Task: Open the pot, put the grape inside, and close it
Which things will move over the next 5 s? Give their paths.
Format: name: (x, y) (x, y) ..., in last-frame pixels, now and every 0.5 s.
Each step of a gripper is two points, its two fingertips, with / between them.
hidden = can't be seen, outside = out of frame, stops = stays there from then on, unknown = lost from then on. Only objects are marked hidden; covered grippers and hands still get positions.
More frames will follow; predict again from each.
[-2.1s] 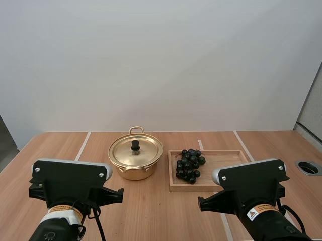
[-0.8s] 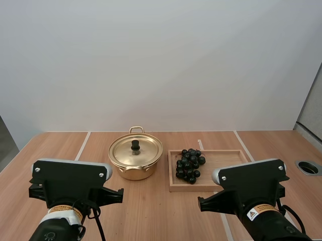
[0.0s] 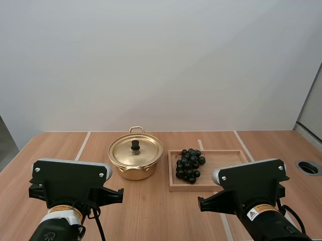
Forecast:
robot's left gripper: (91, 170)/(91, 170) (91, 170)/(91, 170) (89, 164)/(89, 164) (66, 112)/(66, 112) (72, 92)/(72, 92) (92, 107)/(92, 107) (82, 93)/(82, 93) (94, 87)/(94, 87) (108, 103)/(127, 119) (124, 116)/(140, 130) (128, 127)/(145, 137)
robot's right gripper: (225, 177)/(225, 177) (225, 177)/(225, 177) (228, 162)/(228, 162) (233, 112)/(233, 112) (223, 87)/(223, 87) (214, 102)/(214, 102) (222, 103)/(222, 103) (222, 103)/(222, 103) (201, 113)/(225, 105) (198, 118)/(222, 111) (197, 119)/(221, 113)

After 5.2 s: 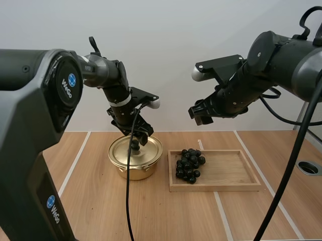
gold pot lid with black knob: (135, 150) (135, 150) (135, 150) (135, 142) (131, 96) (125, 76) (127, 76) (128, 76) (128, 76) (128, 76) (127, 65)
bunch of dark grapes: (190, 165) (190, 165) (190, 165) (190, 165) (190, 165) (190, 165) (190, 165) (190, 165) (187, 166) (186, 166) (185, 156)
robot's left gripper: (128, 133)/(145, 141) (129, 139)/(145, 147) (134, 142)/(140, 145) (133, 132)/(140, 135) (128, 86)/(136, 90) (120, 65)/(130, 70) (120, 64)/(130, 69) (122, 64)/(132, 69) stops
robot's right gripper: (197, 119)/(221, 113) (197, 121)/(221, 114) (197, 121)/(221, 114) (194, 127)/(218, 122) (192, 130)/(216, 125) (185, 139)/(207, 138) (182, 149)/(201, 149) (180, 157)/(199, 158) (174, 158)/(188, 157) (176, 157)/(184, 157) (175, 144)/(182, 143)

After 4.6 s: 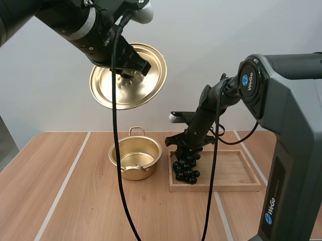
gold pot lid with black knob: (128, 76) (127, 62) (124, 45) (112, 8) (110, 6) (109, 6) (109, 6) (107, 6) (104, 7) stops
bunch of dark grapes: (186, 166) (184, 154) (187, 135) (173, 104) (135, 122) (135, 134) (135, 143) (135, 151) (135, 154) stops
robot's left gripper: (122, 64)/(132, 69) (122, 58)/(132, 63) (117, 33)/(128, 39) outside outside outside outside outside stops
robot's right gripper: (176, 157)/(184, 156) (175, 140)/(182, 140) (180, 122)/(187, 121) (167, 90)/(175, 90) (131, 107)/(138, 105) (130, 119)/(137, 118) (129, 130)/(135, 129) (130, 143)/(136, 141) (132, 145)/(138, 144) (134, 151)/(140, 150) (134, 152)/(140, 151)

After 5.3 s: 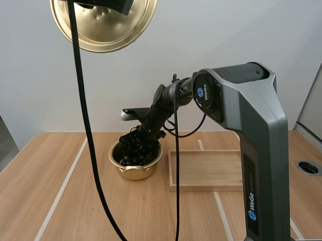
gold pot lid with black knob: (104, 7) (104, 7) (103, 6) (103, 6) (108, 12) (123, 44) (127, 76) (129, 107) (130, 129) (130, 138) (130, 144)
robot's left gripper: outside outside outside outside outside (115, 28)/(127, 33) (125, 76)/(134, 80) (127, 106)/(135, 109) (127, 118)/(134, 122) (127, 131)/(135, 135) (128, 137)/(135, 140)
robot's right gripper: (128, 153)/(143, 150) (124, 147)/(142, 143) (124, 134)/(141, 129) (133, 111)/(151, 103) (179, 92)/(200, 87) (214, 72)/(238, 68) (227, 73)/(233, 72) (234, 64)/(234, 64) (233, 66)/(233, 66) stops

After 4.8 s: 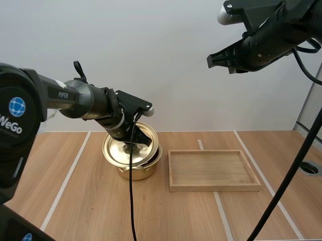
gold pot lid with black knob: (130, 144) (130, 145) (131, 146) (134, 149) stops
robot's left gripper: (128, 136)/(135, 139) (128, 137)/(135, 140) (130, 135)/(137, 139) (134, 141)/(140, 144) (135, 142)/(141, 145) (135, 142)/(142, 145) (130, 139)/(146, 147) (129, 107)/(146, 115) (124, 68)/(136, 75) (125, 54)/(125, 54) (102, 16)/(102, 16)
robot's right gripper: (232, 67)/(232, 67) (229, 66)/(229, 66) (228, 66)/(228, 66) (228, 66)/(228, 66) (228, 66)/(228, 66) (228, 66)/(228, 66) (228, 66)/(228, 66) (227, 67)/(228, 67) (227, 67)/(228, 67) (226, 67)/(226, 67) (213, 60)/(213, 60)

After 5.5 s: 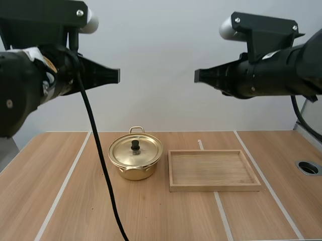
robot's left gripper: (82, 66)/(82, 66) (80, 112)/(81, 112) (87, 141)/(87, 141) (93, 162)/(93, 162) (87, 161)/(87, 161) (81, 165)/(81, 165) (90, 168)/(91, 168) (93, 171)/(94, 171) stops
robot's right gripper: (218, 82)/(218, 82) (215, 121)/(215, 121) (215, 143)/(216, 143) (215, 149)/(215, 149) (218, 144)/(218, 144) (214, 156)/(214, 156) (215, 153)/(215, 153) (229, 161)/(229, 161) (232, 169)/(232, 169) (230, 176)/(230, 176) (230, 177)/(230, 177)

